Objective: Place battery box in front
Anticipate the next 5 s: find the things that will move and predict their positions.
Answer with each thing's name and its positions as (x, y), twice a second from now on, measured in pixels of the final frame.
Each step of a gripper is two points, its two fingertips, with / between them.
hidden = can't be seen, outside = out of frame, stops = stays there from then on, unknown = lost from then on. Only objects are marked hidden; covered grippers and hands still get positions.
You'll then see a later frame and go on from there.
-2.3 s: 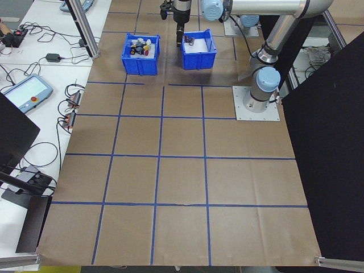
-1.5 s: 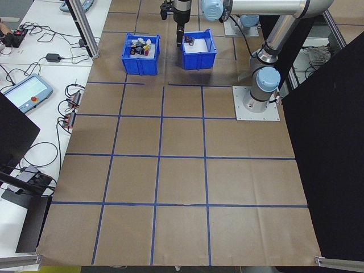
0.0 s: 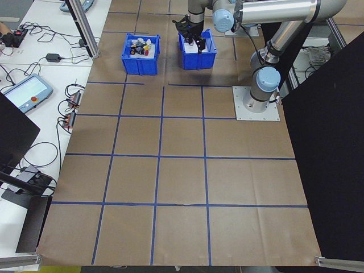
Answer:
blue bin with colorful buttons: (140, 54) (140, 54) (140, 54) (140, 54) (140, 54) (140, 53) (139, 51) (138, 49) (136, 40) (133, 23) (137, 13)
blue bin with batteries: (198, 50) (198, 50) (198, 50) (198, 50) (198, 50) (197, 50) (196, 50) (195, 51) (193, 49) (190, 45) (181, 47)
right gripper: (200, 53)/(191, 45) (209, 50)/(198, 45) (218, 47)/(205, 46) (220, 46)/(207, 45) (217, 46)/(206, 45) (214, 47)/(207, 46) (212, 47)/(206, 46) (209, 47)/(206, 46) (207, 45)/(204, 45) (205, 43)/(202, 42) (198, 45)/(195, 44)
left gripper: outside outside (143, 27)/(159, 30) (146, 34)/(162, 36) (149, 43)/(164, 45) (149, 47)/(162, 48) (150, 45)/(159, 46) (151, 43)/(156, 43) (150, 34)/(153, 34) (147, 17)/(150, 17) outside

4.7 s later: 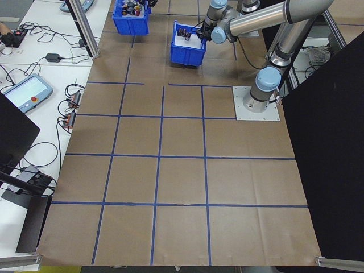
blue bin with colorful buttons: (131, 15) (142, 11) (153, 7) (164, 3) (166, 2) (168, 1) (169, 1) (172, 2) (176, 4) (180, 8) (183, 22)
blue bin with batteries: (188, 44) (175, 49) (163, 54) (150, 58) (143, 53) (138, 49) (138, 48) (138, 48) (139, 50) stops
right gripper: (204, 42)/(201, 41) (193, 48)/(190, 47) (181, 54)/(178, 53) (170, 60)/(167, 59) (161, 54)/(158, 53) (155, 49)/(153, 48) (155, 46)/(152, 46) (154, 45)/(151, 45) (154, 46)/(151, 45) (155, 47)/(150, 46) (161, 48)/(151, 45)
left gripper: (146, 9)/(148, 10) outside outside outside outside outside outside outside outside (192, 5)/(195, 6) (196, 16)/(199, 17)

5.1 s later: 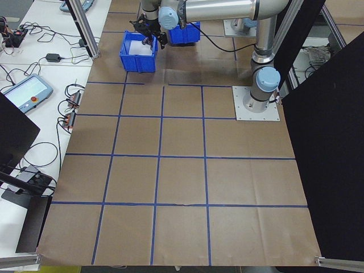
blue bin with colorful buttons: (184, 26) (189, 31) (187, 37) (187, 41) (187, 44) (187, 46) stops
right gripper: (163, 48)/(151, 45) (160, 48)/(158, 41) (159, 49)/(160, 40) (159, 49)/(161, 41) stops
left gripper: (197, 19)/(200, 19) (202, 24)/(205, 24) (201, 28)/(204, 29) (201, 32)/(204, 33) (200, 35)/(204, 36) (199, 36)/(205, 38) (197, 37)/(205, 40) (197, 32)/(205, 35) (198, 22)/(205, 25) stops

